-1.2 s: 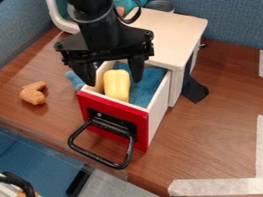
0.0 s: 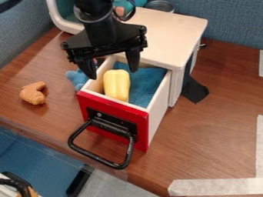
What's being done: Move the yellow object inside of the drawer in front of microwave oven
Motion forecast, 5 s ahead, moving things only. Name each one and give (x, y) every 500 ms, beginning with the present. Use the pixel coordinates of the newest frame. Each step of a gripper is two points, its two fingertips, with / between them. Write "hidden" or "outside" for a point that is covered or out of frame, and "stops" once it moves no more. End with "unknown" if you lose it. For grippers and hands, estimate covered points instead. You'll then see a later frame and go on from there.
yellow toy pepper: (117, 86) (117, 86) (117, 86) (117, 86) (117, 86) (118, 86) (120, 87) (120, 82) (109, 58) (99, 33) (87, 26)
black robot gripper: (94, 79)/(134, 72) (101, 76)/(138, 67) (103, 83)/(139, 73) (104, 89)/(139, 78) (105, 94)/(140, 83) (102, 97)/(137, 87) (105, 97)/(137, 87) (106, 92)/(136, 81) (96, 70)/(126, 57) (85, 47)/(117, 32) (75, 38)/(101, 25)

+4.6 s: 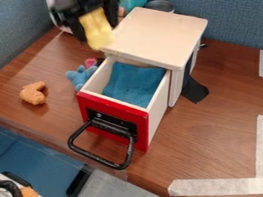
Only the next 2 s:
yellow toy pepper: (97, 28) (84, 25) (75, 28) (71, 44) (70, 50)
black robot gripper: (83, 42)/(115, 27) (73, 38)/(98, 25) (65, 38)/(85, 26) (62, 53)/(80, 41) (60, 59)/(79, 47)

